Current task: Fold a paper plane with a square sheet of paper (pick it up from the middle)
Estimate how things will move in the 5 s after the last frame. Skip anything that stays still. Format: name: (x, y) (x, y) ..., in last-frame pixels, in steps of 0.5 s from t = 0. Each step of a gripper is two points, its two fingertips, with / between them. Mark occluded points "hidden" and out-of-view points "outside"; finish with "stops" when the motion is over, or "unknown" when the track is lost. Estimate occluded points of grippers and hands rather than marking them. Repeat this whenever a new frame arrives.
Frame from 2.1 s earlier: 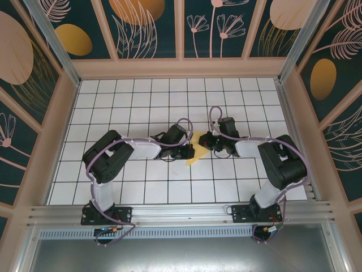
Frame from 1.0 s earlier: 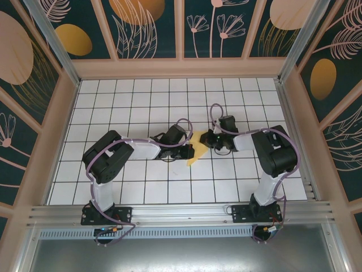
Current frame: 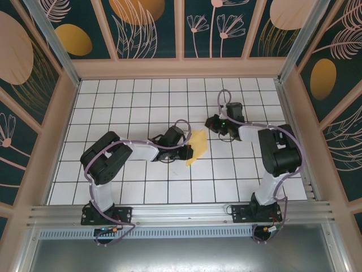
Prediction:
robot's left gripper: (191, 155)/(191, 155) (190, 155)/(191, 155) (190, 155)/(190, 155) (190, 155)/(190, 155) (186, 161)/(187, 161) (183, 166)/(184, 166) (188, 161)/(190, 161) (185, 167)/(186, 167) (183, 157)/(184, 157) (188, 137)/(191, 137) (186, 139)/(189, 140)
robot's right gripper: (205, 124)/(205, 124) (197, 136)/(197, 136) (207, 128)/(207, 128) (193, 139)/(193, 139) (193, 142)/(193, 142) (193, 142)/(193, 142) (193, 142)/(193, 142) (193, 142)/(193, 142) (193, 141)/(193, 141) (202, 133)/(204, 134) (205, 143)/(209, 146)

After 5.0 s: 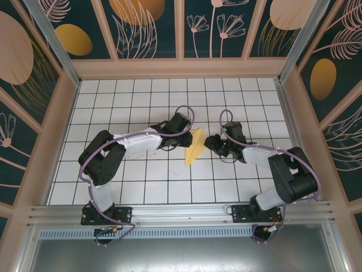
robot's right gripper: (205, 143)/(209, 146) (205, 144)/(209, 147) (203, 146)/(207, 149) (201, 145)/(205, 148) (202, 142)/(206, 145) (201, 143)/(205, 146) (201, 143)/(205, 146) (197, 142)/(201, 145) (194, 139)/(199, 143) stops

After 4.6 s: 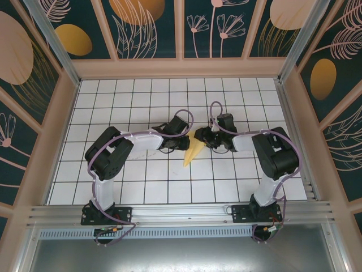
yellow folded paper: (195, 144) (195, 144) (195, 144) (195, 143) (195, 142) (201, 132) (197, 133) (192, 137) (186, 141) stops
robot's left gripper: (185, 145)/(187, 145) (185, 145)/(187, 145) (185, 145)/(187, 145) (184, 145)/(187, 145) (178, 140)/(181, 140) (161, 133)/(165, 132) (139, 133)/(148, 130) (124, 137)/(134, 131) (126, 137)/(137, 131) (132, 137)/(145, 131) (136, 137)/(149, 132)
robot's right gripper: (194, 136)/(199, 140) (194, 139)/(198, 142) (191, 141)/(194, 143) (191, 140)/(192, 141) (193, 139)/(193, 139) (199, 129)/(199, 129) (204, 124)/(204, 124) (193, 134)/(195, 133) (174, 132)/(188, 130) (184, 132)/(190, 133) (183, 136)/(186, 137)

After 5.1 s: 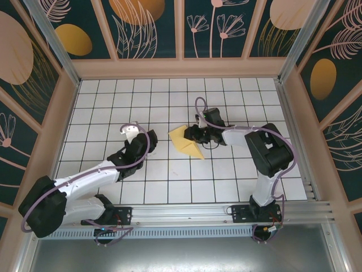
yellow folded paper: (185, 142) (186, 143) (188, 144) (189, 146) (189, 146) (189, 146) (189, 146) (192, 147) stops
robot's left gripper: (137, 137)/(150, 132) (139, 135)/(152, 130) (138, 135)/(154, 130) (143, 136)/(160, 131) (147, 135)/(165, 130) (148, 135)/(167, 131) (150, 136)/(169, 133) (160, 138)/(178, 136) (174, 143)/(187, 140) (180, 146)/(190, 143) (182, 146)/(192, 143)
robot's right gripper: (184, 136)/(187, 137) (192, 139)/(194, 142) (193, 130)/(195, 132) (189, 144)/(190, 144) (188, 150)/(189, 150) (183, 152)/(185, 152) (189, 150)/(191, 150) (196, 154)/(198, 155) (199, 153)/(200, 154) stops

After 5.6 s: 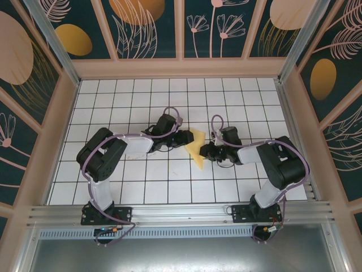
robot's left gripper: (187, 141)/(193, 139) (188, 140)/(192, 139) (189, 139)/(194, 137) (187, 138)/(194, 136) (188, 137)/(195, 135) (193, 136)/(195, 136) (187, 138)/(188, 138) (181, 142)/(182, 142) (181, 141)/(182, 140) (181, 137)/(186, 134) (183, 136)/(184, 135)

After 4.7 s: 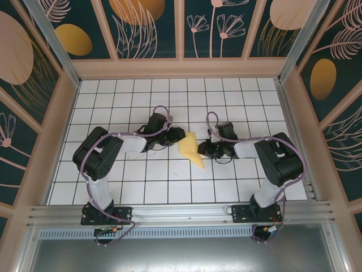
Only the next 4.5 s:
yellow folded paper: (190, 147) (191, 147) (192, 145) (191, 146) (190, 146) (190, 146) (189, 147) (186, 146) (183, 146) (183, 146)
robot's left gripper: (181, 138)/(185, 135) (182, 137)/(182, 137) (181, 134)/(182, 133) (181, 135)/(181, 134) (181, 135)/(181, 135) (181, 135)/(181, 135) (180, 136)/(181, 136) (169, 132)/(177, 128) (170, 139)/(177, 133) (173, 138)/(176, 135)
robot's right gripper: (197, 151)/(198, 152) (195, 148)/(199, 149) (192, 148)/(197, 146) (185, 161)/(191, 155) (189, 156)/(194, 151) (190, 154)/(193, 152) (192, 153)/(192, 153) (188, 153)/(188, 152) (185, 151)/(185, 151) (184, 151)/(184, 151)

